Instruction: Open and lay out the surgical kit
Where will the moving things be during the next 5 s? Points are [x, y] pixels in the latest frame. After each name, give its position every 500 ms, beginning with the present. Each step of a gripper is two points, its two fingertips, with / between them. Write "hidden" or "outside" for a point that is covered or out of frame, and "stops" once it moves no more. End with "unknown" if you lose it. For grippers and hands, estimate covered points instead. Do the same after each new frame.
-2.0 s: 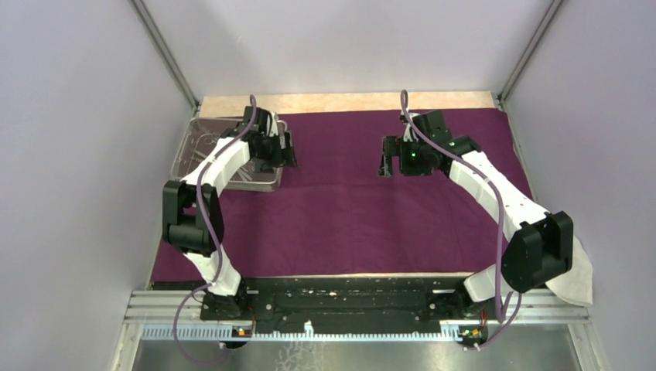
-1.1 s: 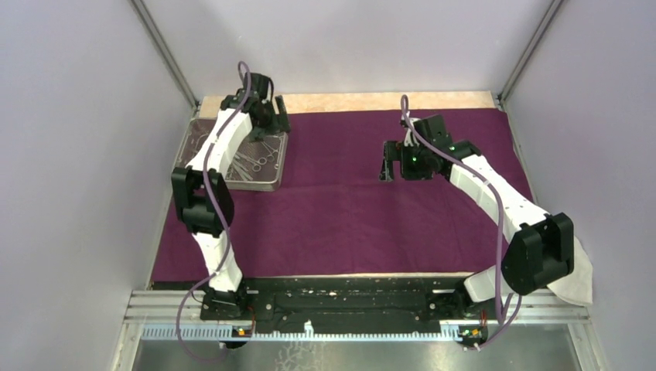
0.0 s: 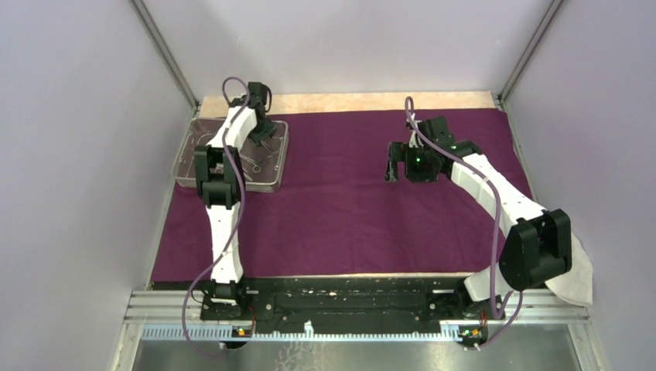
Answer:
steel ring-handled forceps: [263, 150] [263, 150] [263, 150] [262, 148] [260, 147] [260, 147] [260, 147] [260, 147] [259, 147] [256, 145] [252, 142]
robot's left gripper: [261, 145]/[269, 138] [262, 147]/[265, 145] [262, 147]/[262, 147] [258, 146]/[258, 146] [249, 129]/[249, 129] [248, 137]/[262, 132] [251, 147]/[264, 141] [254, 146]/[261, 143] [256, 144]/[257, 144] [251, 144]/[252, 143] [247, 137]/[248, 137]

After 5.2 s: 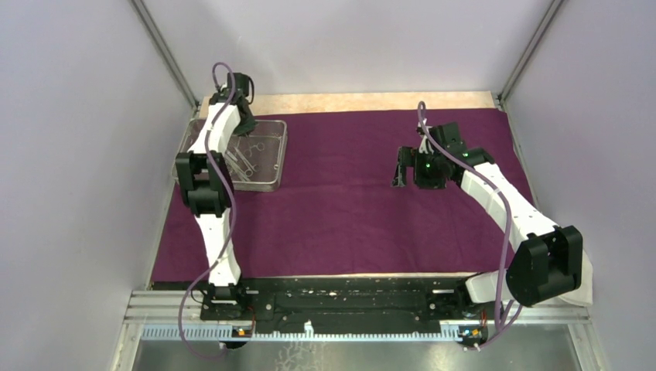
steel ring-handled forceps: [251, 140] [256, 148] [302, 188] [335, 222] stops
robot's left gripper: [245, 134]/[246, 134] [252, 138]/[253, 138] [301, 179]/[302, 179] [336, 214]/[336, 214] [334, 220]/[335, 220] [334, 217]/[335, 217] [324, 218]/[340, 219] [303, 180]/[330, 182] [233, 157]/[256, 152] [217, 155]/[230, 149] [215, 152]/[226, 147]
robot's right gripper: [393, 184]/[419, 186] [400, 183]/[427, 184] [416, 188]/[446, 190] [423, 197]/[453, 196] [426, 203]/[456, 201] [427, 205]/[458, 203] [427, 206]/[458, 204] [424, 210]/[454, 208] [417, 203]/[448, 203] [411, 194]/[441, 194] [409, 184]/[439, 184]

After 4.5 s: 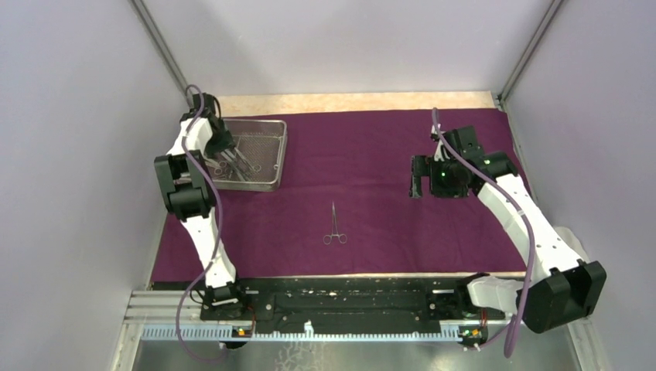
robot's left gripper: [218, 157]/[231, 151] [215, 152]/[226, 147] [220, 146]/[223, 145] [221, 145]/[222, 145] [221, 140]/[222, 140] [224, 137]/[224, 137] [224, 138]/[233, 133] [229, 156]/[237, 153] [230, 157]/[235, 155] stops

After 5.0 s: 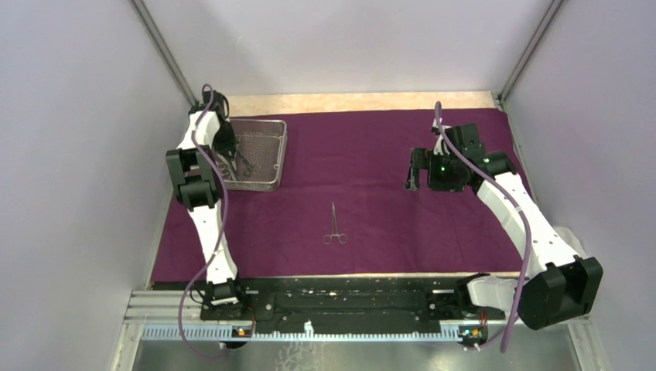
steel surgical scissors: [232, 152] [233, 147] [246, 139] [287, 152] [329, 176] [341, 187] [341, 186] [345, 170] [353, 155] [359, 144] [358, 144]
robot's left gripper: [233, 157]/[233, 157] [231, 147]/[232, 147] [236, 144]/[236, 143] [291, 153]/[291, 153] [324, 189]/[325, 189] [335, 194]/[335, 195] [334, 195]/[335, 195] [335, 177]/[357, 179] [359, 177]/[366, 157] [359, 154]/[358, 134] [360, 148]/[360, 142]
robot's right gripper: [407, 186]/[435, 187] [406, 185]/[434, 186] [405, 186]/[433, 187] [391, 186]/[414, 186] [360, 164]/[371, 176] [349, 170]/[355, 181] [347, 176]/[347, 176] [355, 159]/[355, 159] [365, 140]/[365, 140] stops

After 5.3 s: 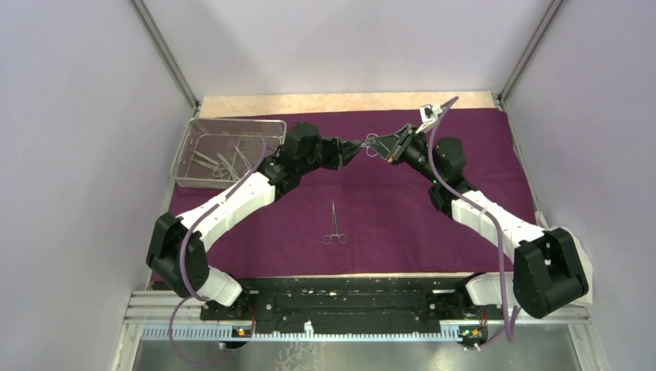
steel surgical scissors: [357, 146] [356, 148] [347, 186] [343, 218] [354, 220] [354, 218] [341, 216] [313, 219] stops
robot's left gripper: [360, 146]/[360, 143] [359, 145]/[359, 144] [349, 177]/[349, 177] [347, 224]/[347, 224] [357, 225]/[357, 225] [357, 221]/[357, 221] [344, 221]/[344, 221] [315, 224]/[315, 224] stops
robot's right gripper: [367, 138]/[367, 138] [366, 145]/[372, 146] [409, 178]/[432, 177] [414, 202]/[437, 200] [413, 203]/[436, 202] [414, 204]/[437, 202] [413, 204]/[436, 203] stops

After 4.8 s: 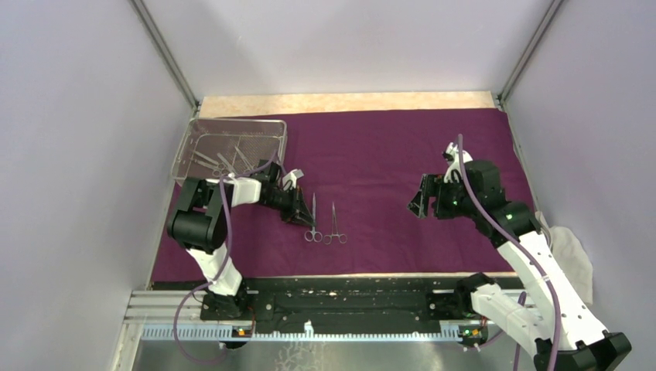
robot's left gripper: [316, 224]/[316, 224] [315, 225]/[315, 225] [315, 226]/[315, 226] [304, 225]/[313, 222] [312, 214]/[322, 213] [309, 213]/[318, 213] [310, 213]/[313, 213] [305, 207]/[320, 206] [260, 147]/[280, 141] [239, 149]/[252, 144] [232, 152]/[242, 147]
robot's right gripper: [409, 204]/[431, 203] [409, 204]/[432, 203] [410, 204]/[432, 203] [409, 203]/[432, 203] [409, 203]/[431, 203] [409, 204]/[431, 203] [409, 204]/[431, 203] [409, 204]/[431, 203] [405, 189]/[429, 187] [405, 181]/[428, 179] [407, 183]/[430, 180]

